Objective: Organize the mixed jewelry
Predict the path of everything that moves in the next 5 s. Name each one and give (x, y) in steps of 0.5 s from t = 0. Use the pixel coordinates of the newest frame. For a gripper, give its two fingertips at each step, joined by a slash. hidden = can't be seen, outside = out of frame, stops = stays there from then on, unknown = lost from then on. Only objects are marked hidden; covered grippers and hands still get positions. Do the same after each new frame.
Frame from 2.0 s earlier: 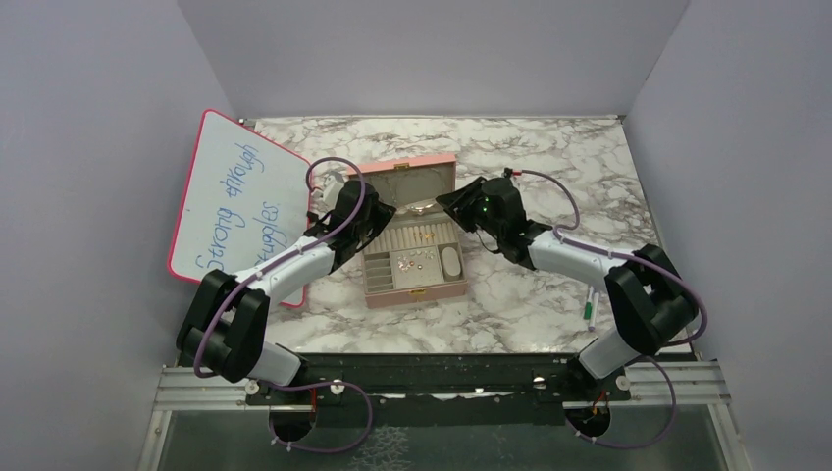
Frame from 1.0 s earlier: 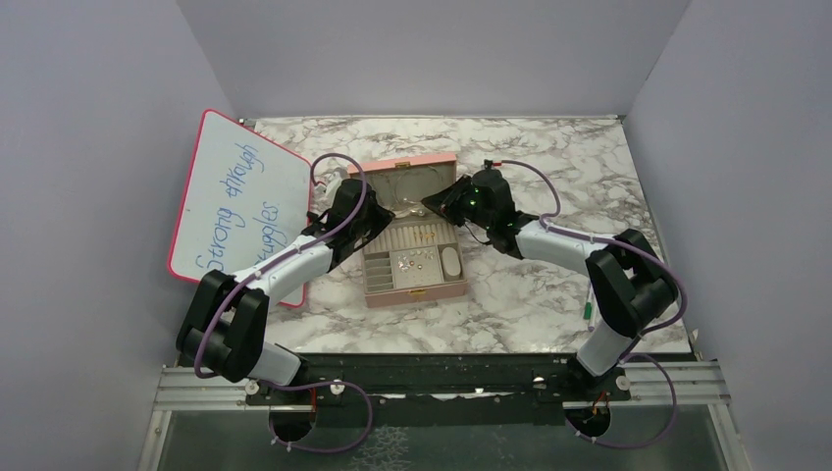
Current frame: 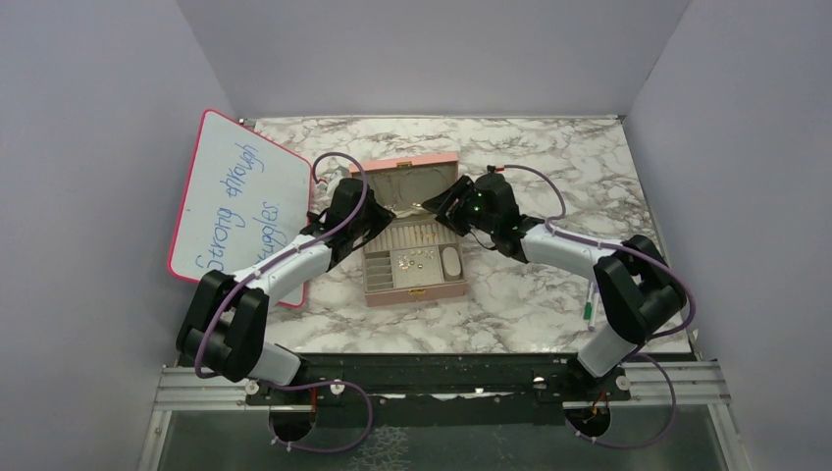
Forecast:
robot's right gripper: (423, 205)/(435, 217) (424, 205)/(429, 210) (425, 194)/(429, 198) (426, 193)/(436, 202) (427, 194)/(436, 202) (430, 197)/(438, 204) (430, 198)/(439, 206) (429, 202)/(437, 209) (430, 205)/(432, 207) (430, 199)/(432, 201) (425, 192)/(429, 195)

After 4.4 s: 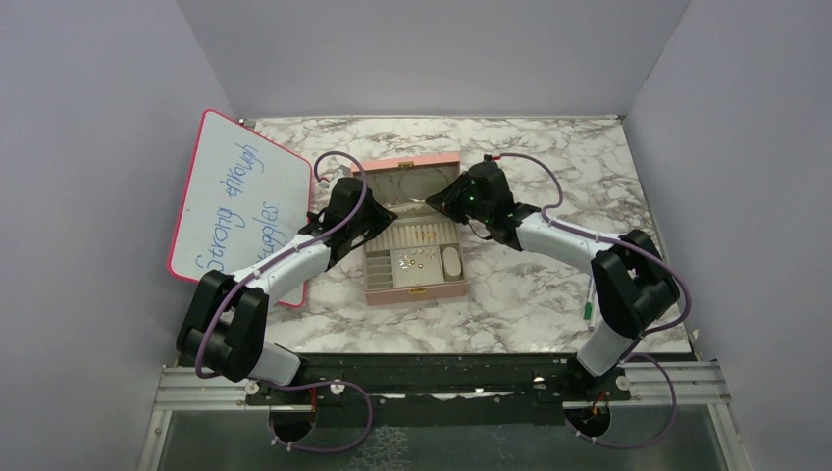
robot's left gripper: (396, 215)/(396, 215) (396, 217)/(396, 217) (396, 217)/(396, 217) (393, 220)/(400, 214) (397, 215)/(408, 206) (394, 206)/(398, 200) (394, 206)/(401, 196) (397, 204)/(404, 194) (400, 203)/(407, 195) stops
robot's right gripper: (430, 200)/(432, 203) (426, 193)/(430, 196) (422, 193)/(429, 199) (423, 190)/(436, 200) (434, 190)/(445, 201) (438, 195)/(448, 204) (443, 193)/(453, 202) stops

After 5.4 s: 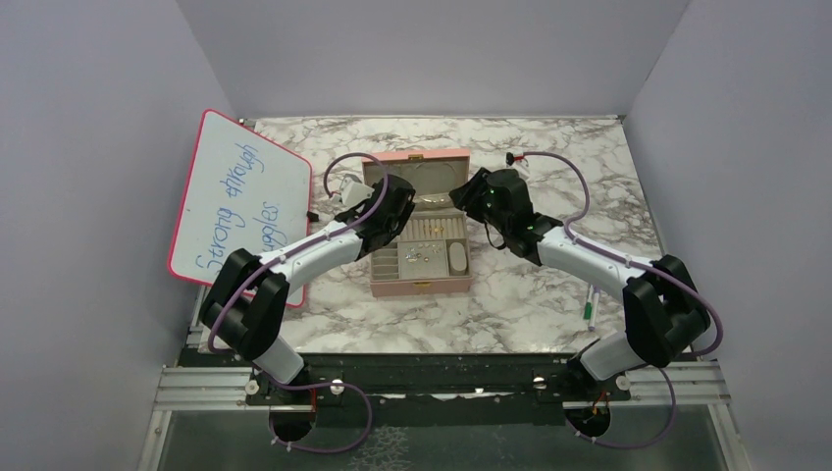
robot's right gripper: (452, 193)/(464, 199) (454, 194)/(466, 200) (456, 194)/(467, 200) (456, 194)/(467, 200) (442, 203)/(453, 208) (438, 192)/(440, 193) (435, 192)/(443, 195) (436, 192)/(450, 196) (435, 206)/(441, 208) (432, 196)/(434, 196) (432, 196)/(434, 197)

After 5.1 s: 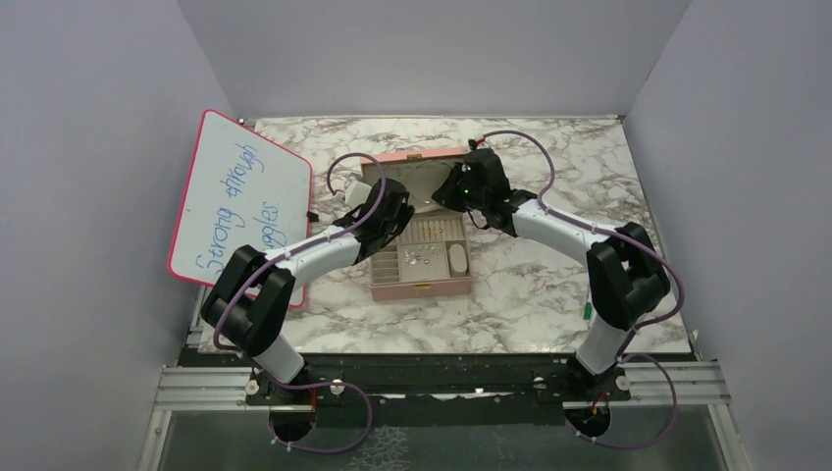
robot's left gripper: (413, 208)/(413, 208) (413, 208)/(413, 208) (418, 191)/(418, 191) (416, 199)/(418, 196) (414, 203)/(416, 198) (407, 204)/(410, 199) (409, 207)/(415, 197) (411, 205)/(413, 201) stops

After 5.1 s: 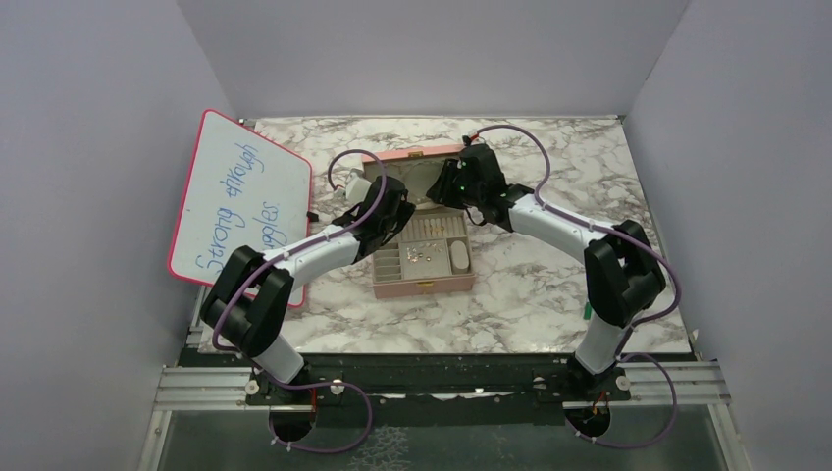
pink jewelry box: (419, 221) (420, 221) (420, 219) (421, 219) (421, 219) (422, 219) (422, 219) (421, 219) (421, 226) (423, 244) (424, 247)
robot's left gripper: (414, 205)/(414, 205) (416, 200)/(416, 200) (418, 197)/(418, 197) (418, 197)/(418, 197) (411, 193)/(412, 192) (406, 189)/(418, 179) (368, 170)/(404, 169) (341, 143)/(380, 141) (344, 148)/(380, 145) (349, 172)/(384, 172) (366, 238)/(383, 237)
robot's right gripper: (429, 193)/(439, 195) (432, 192)/(436, 193) (431, 190)/(434, 191) (436, 186)/(439, 187) (436, 184)/(442, 186) (446, 175)/(455, 177) (451, 146)/(479, 146) (430, 126)/(459, 126) (432, 146)/(456, 145) (450, 203)/(468, 202) (461, 245)/(477, 243)

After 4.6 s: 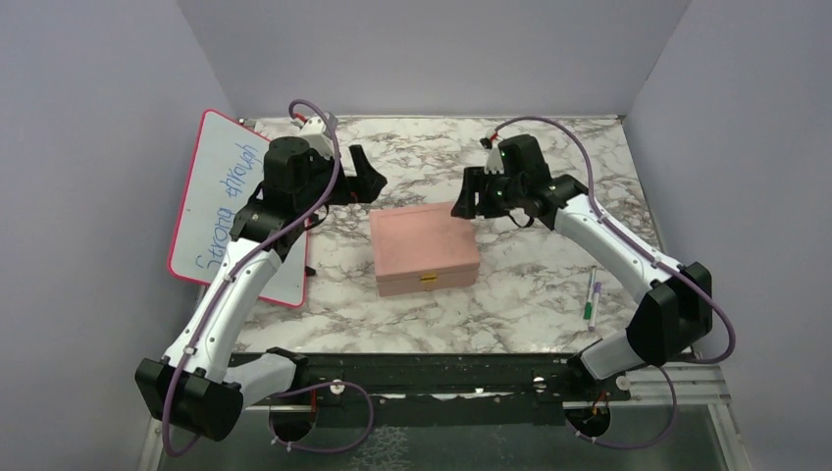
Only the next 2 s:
robot's left gripper: (350, 178)/(384, 179) (366, 242)/(383, 242) (376, 261)/(381, 261) (378, 265)/(382, 265) (356, 245)/(385, 244)
robot's right gripper: (452, 213)/(471, 211) (462, 247)/(477, 245) (466, 256)/(475, 255) (467, 258)/(475, 257) (472, 236)/(488, 235)

